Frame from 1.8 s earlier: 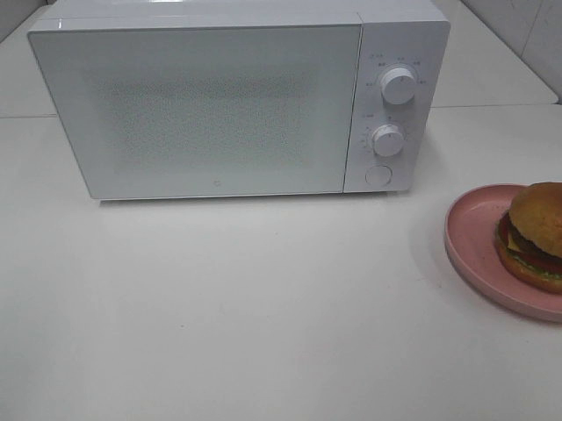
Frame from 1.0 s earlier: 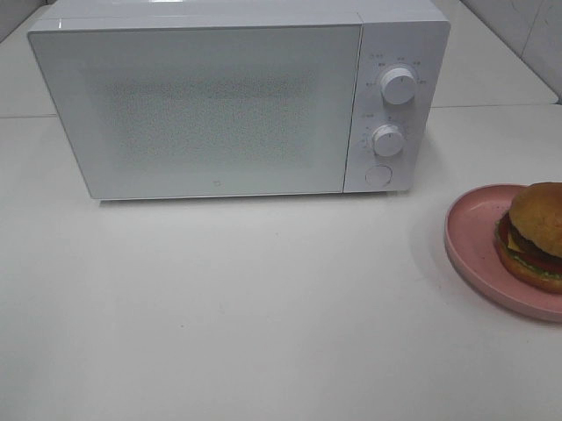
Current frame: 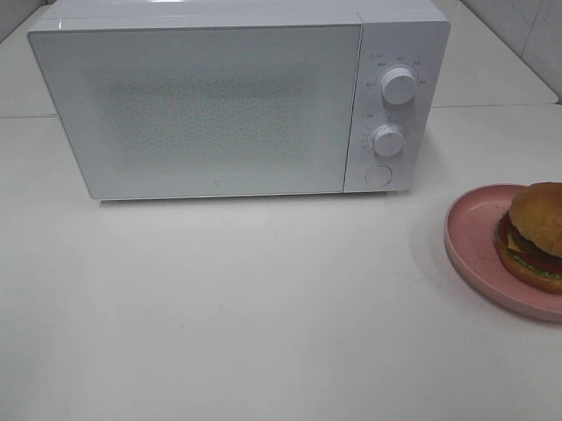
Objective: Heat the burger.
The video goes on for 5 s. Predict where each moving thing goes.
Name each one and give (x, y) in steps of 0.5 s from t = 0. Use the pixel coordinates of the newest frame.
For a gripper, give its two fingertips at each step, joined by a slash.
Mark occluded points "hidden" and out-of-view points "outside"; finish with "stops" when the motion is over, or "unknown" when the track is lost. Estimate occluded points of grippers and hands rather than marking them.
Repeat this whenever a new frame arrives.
right gripper: outside outside outside (549, 145)/(553, 145) (423, 154)/(428, 154) (379, 192)/(384, 192) (357, 192)/(361, 192) (351, 177)/(355, 178) (359, 175)/(362, 177) (374, 176)/(377, 179) (390, 178)/(392, 182)

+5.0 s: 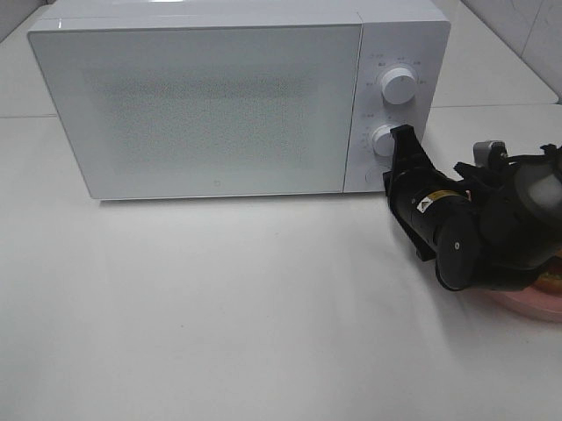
white microwave door: (205, 112) (205, 112) (205, 112) (185, 147) (157, 187) (124, 207) stops
right gripper: (390, 178)/(392, 182) (383, 177)/(385, 180) (377, 176)/(379, 179) (376, 175)/(378, 178) (375, 173)/(377, 176) (371, 169)/(374, 172) (372, 169)/(376, 172) (377, 199)/(386, 198) (403, 225)/(433, 216) (411, 257)/(456, 236) (419, 289)/(479, 257)

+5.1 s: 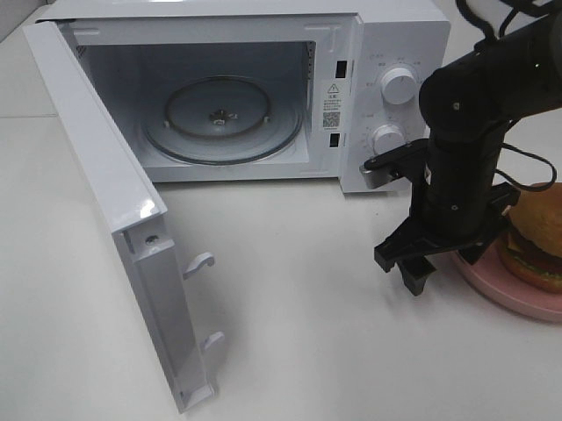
pink plate: (532, 253) (528, 253) (522, 250) (515, 239) (488, 231) (461, 238) (432, 255) (421, 265) (337, 233) (293, 216) (250, 193)
burger: (546, 238) (541, 239) (534, 234) (524, 225) (501, 209) (476, 209) (450, 220) (437, 231) (352, 197) (310, 180) (267, 159)
right gripper: (416, 295)/(471, 264) (438, 298)/(465, 275) (454, 288)/(462, 277) (445, 274)/(454, 262) (423, 279)/(432, 265) (432, 298)/(438, 281) (460, 328)/(462, 307) (460, 338)/(462, 317) (407, 296)/(409, 275) (370, 270)/(372, 250) (327, 240)/(330, 221)

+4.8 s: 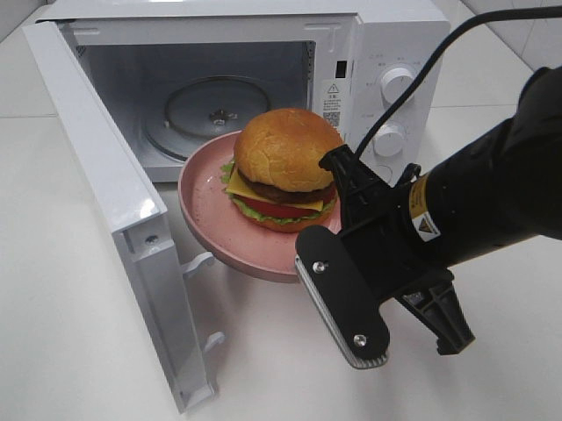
pink plate: (267, 205) (224, 176) (210, 147) (219, 125) (231, 116) (236, 117) (233, 124) stops
burger: (284, 170) (242, 142) (225, 116) (230, 97) (240, 92) (242, 93) (237, 99) stops
right gripper: (348, 254)/(350, 235) (297, 219)/(300, 201) (273, 187)/(276, 169) (264, 166)/(266, 149) (255, 161)/(257, 146) (252, 163)/(256, 148) (250, 173)/(262, 160) (241, 176)/(269, 157) (231, 179)/(277, 155) (240, 188)/(293, 164) (269, 208)/(327, 182)

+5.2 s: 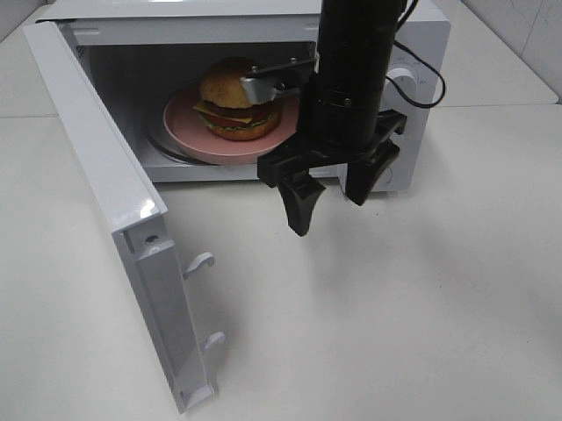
right gripper: (300, 235)/(358, 204) (435, 218)/(499, 203) outside outside outside outside outside outside outside outside outside

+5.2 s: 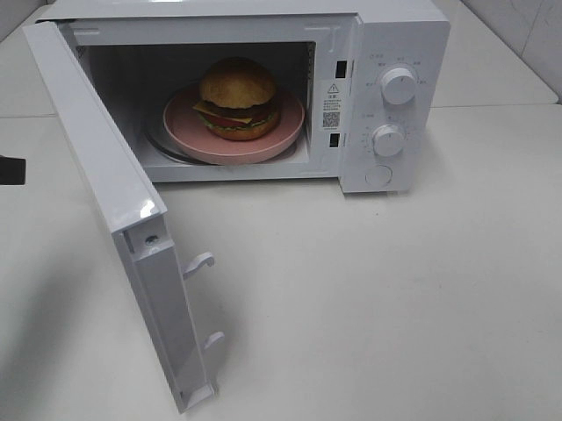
white microwave door: (122, 209) (154, 188) (175, 167) (187, 145) (200, 123) (205, 113) stops
left gripper: outside (77, 167)/(83, 167) (122, 157)/(127, 157) (195, 141)/(201, 141) (269, 126)/(274, 126) (308, 123)/(314, 123) (314, 133)/(320, 132) (277, 162)/(284, 158) (210, 157)/(218, 152) outside outside

